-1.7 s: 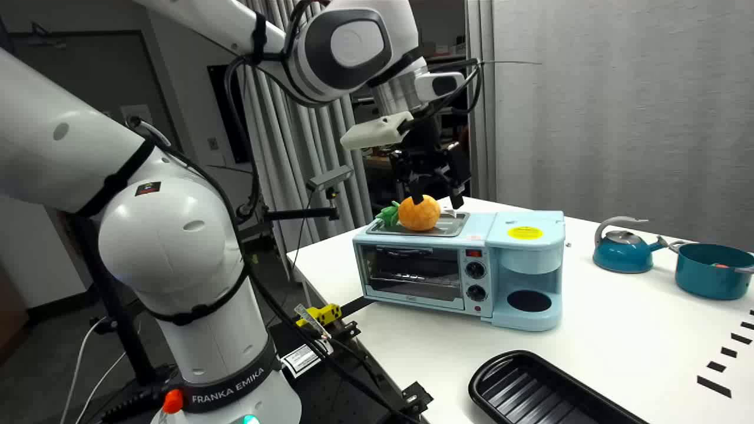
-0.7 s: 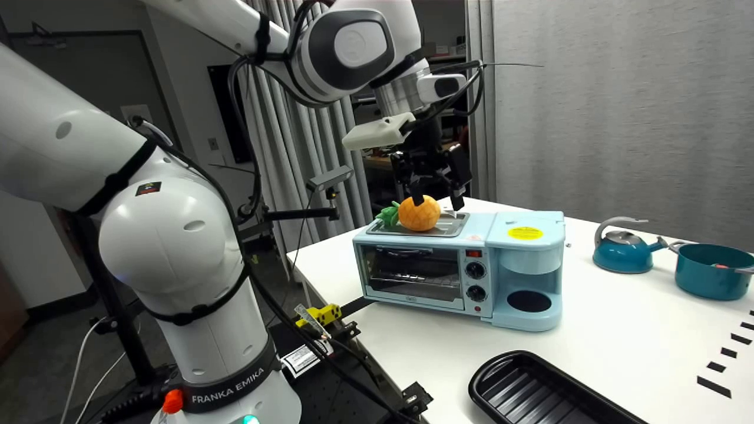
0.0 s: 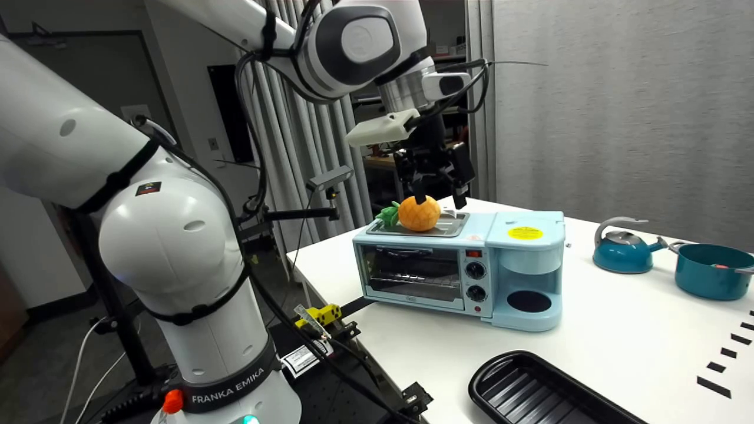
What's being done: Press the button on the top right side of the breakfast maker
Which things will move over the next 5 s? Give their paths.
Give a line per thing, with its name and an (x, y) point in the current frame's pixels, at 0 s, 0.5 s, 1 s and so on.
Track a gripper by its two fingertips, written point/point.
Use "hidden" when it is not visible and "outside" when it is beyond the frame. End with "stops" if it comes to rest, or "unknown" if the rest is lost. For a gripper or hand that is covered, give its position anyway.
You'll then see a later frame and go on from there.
gripper: (460, 206)/(424, 202) (464, 217)/(428, 211) (484, 215)/(447, 208) (499, 214)/(462, 208) (503, 213)/(466, 207) (504, 223)/(467, 216) (517, 229)/(481, 222) (529, 215)/(494, 210) (514, 214)/(497, 211) (510, 209)/(510, 209) (507, 213)/(507, 212)

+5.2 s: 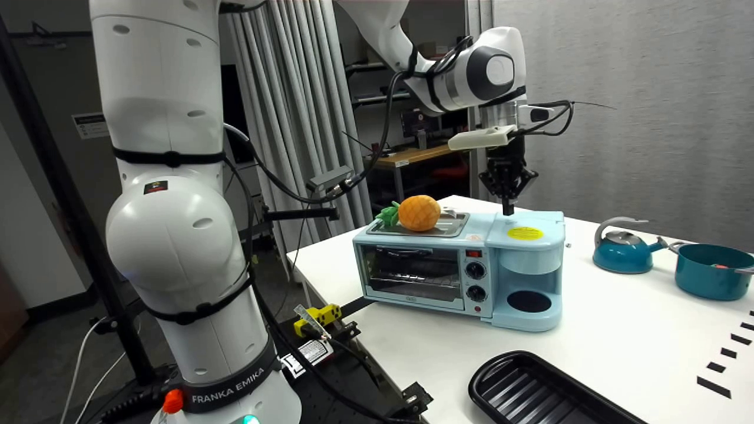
light blue filter basket: (530, 254) (530, 254) (530, 254) (530, 254) (533, 255) (545, 258) (557, 261) (564, 263) stops
gripper: (509, 214)/(509, 214) (517, 218)/(517, 218) (515, 218)/(515, 218) (510, 218)/(509, 218) (508, 219)/(508, 219) (508, 221)/(508, 221) (508, 222)/(508, 222) (509, 223)/(509, 223) (515, 223)/(515, 223) (548, 215)/(548, 215) (559, 191)/(558, 191)

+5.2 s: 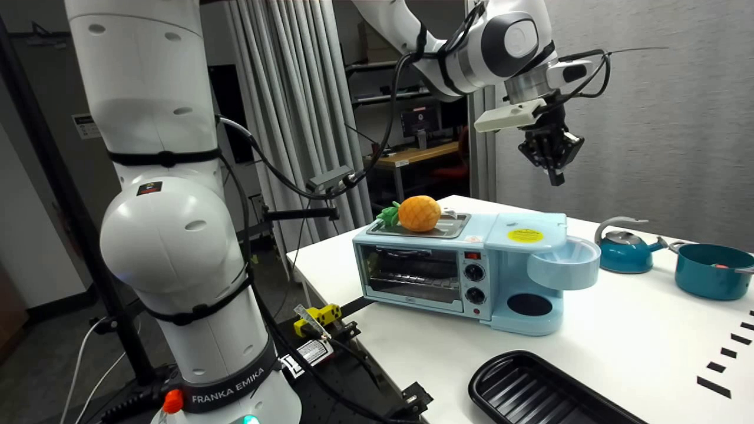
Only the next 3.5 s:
gripper: (559, 183)/(558, 183) (555, 165)/(538, 166) (557, 148)/(518, 151) (555, 140)/(513, 145) stops

